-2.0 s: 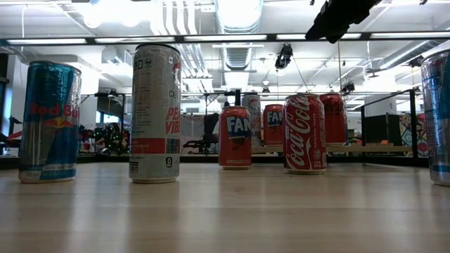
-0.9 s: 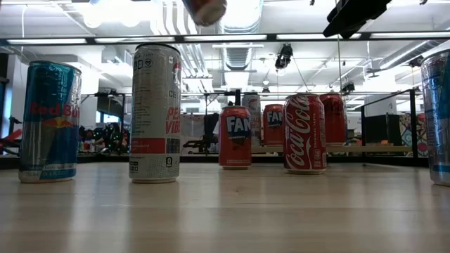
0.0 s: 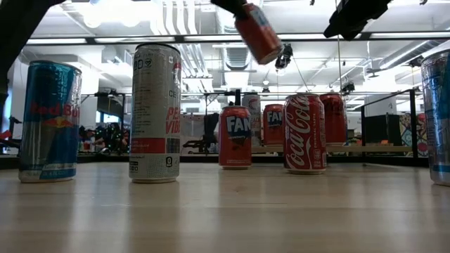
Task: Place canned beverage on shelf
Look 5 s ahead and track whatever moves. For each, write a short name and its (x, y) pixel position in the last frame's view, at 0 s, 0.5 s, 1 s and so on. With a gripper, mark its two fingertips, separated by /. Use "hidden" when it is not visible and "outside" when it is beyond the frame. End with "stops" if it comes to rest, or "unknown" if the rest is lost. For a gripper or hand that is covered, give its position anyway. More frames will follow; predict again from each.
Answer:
orange Fanta can: (259, 34) (275, 50) (275, 88) (274, 104) (273, 110) (272, 114) (270, 116) stops
robot's left gripper: (249, 15)/(243, 16) (264, 31)/(260, 33) (270, 67)/(265, 72) (271, 84)/(265, 90) (270, 86)/(264, 93) (270, 92)/(264, 98) (266, 93)/(261, 100) stops

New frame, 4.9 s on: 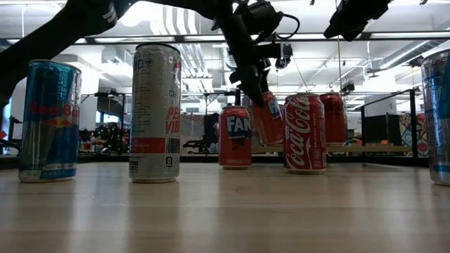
robot's left gripper: (264, 96)/(259, 102) (265, 96)/(259, 102) (265, 95)/(259, 103) (267, 94)/(260, 101) (269, 91)/(263, 99) (257, 54)/(254, 58) (226, 35)/(221, 31) (207, 16)/(204, 10) (207, 33)/(208, 30) (207, 32)/(209, 32) (201, 40)/(204, 42)
robot's right gripper: (326, 35)/(326, 35) (326, 35)/(326, 35) (326, 35)/(326, 35) (326, 35)/(326, 35) (326, 35)/(326, 35) (316, 36)/(316, 36) (302, 36)/(302, 36) (293, 49)/(293, 49) (277, 59)/(277, 59) (264, 83)/(264, 83) (262, 91)/(262, 91)

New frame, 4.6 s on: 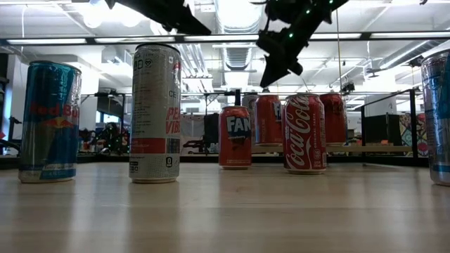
robot's left gripper: (206, 33)/(209, 33) (202, 41)/(204, 43) (206, 33)/(208, 32) stops
robot's right gripper: (263, 87)/(263, 87) (261, 90)/(261, 90) (263, 94)/(263, 94) (268, 98)/(268, 98) (275, 100)/(275, 100) (278, 90)/(278, 90) (273, 94)/(273, 94) (275, 98)/(275, 98) (279, 100)/(279, 100) stops

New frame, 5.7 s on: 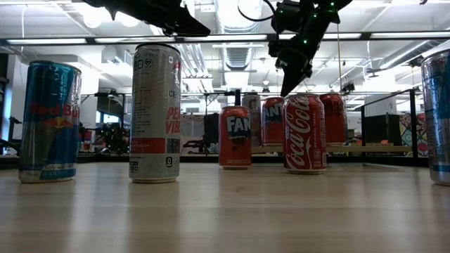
robot's right gripper: (283, 96)/(283, 96) (282, 93)/(282, 93) (260, 79)/(260, 79) (257, 86)/(257, 86) (258, 92)/(258, 92) (261, 101)/(261, 101) (265, 102)/(265, 102) (269, 91)/(269, 91) (281, 91)/(281, 91) (287, 98)/(287, 98) (287, 99)/(287, 99)

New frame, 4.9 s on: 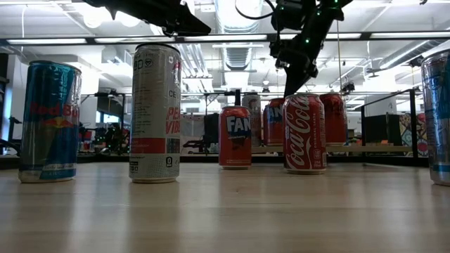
robot's left gripper: (207, 33)/(209, 31) (207, 33)/(209, 31) (207, 33)/(209, 31) (207, 33)/(209, 31) (208, 30)/(210, 28) (209, 28)/(211, 25) stops
robot's right gripper: (287, 98)/(287, 98) (286, 98)/(286, 98) (286, 99)/(286, 99) (287, 99)/(287, 99) (287, 99)/(287, 99) (268, 83)/(268, 83) (263, 97)/(263, 97) (266, 99)/(266, 99) (268, 100)/(268, 100) (269, 100)/(269, 100) (272, 80)/(272, 80)

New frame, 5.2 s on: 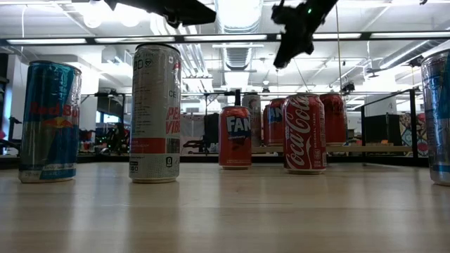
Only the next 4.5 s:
robot's left gripper: (213, 19)/(214, 16) (217, 2)/outside outside outside outside outside stops
robot's right gripper: (276, 66)/(276, 66) (284, 40)/(284, 40) (300, 31)/(300, 31) (342, 46)/(342, 46) (338, 48)/(337, 50) (343, 49)/(336, 62) (317, 61)/(305, 70) (307, 87)/(299, 92) (309, 95)/(301, 101) (303, 110)/(295, 114)

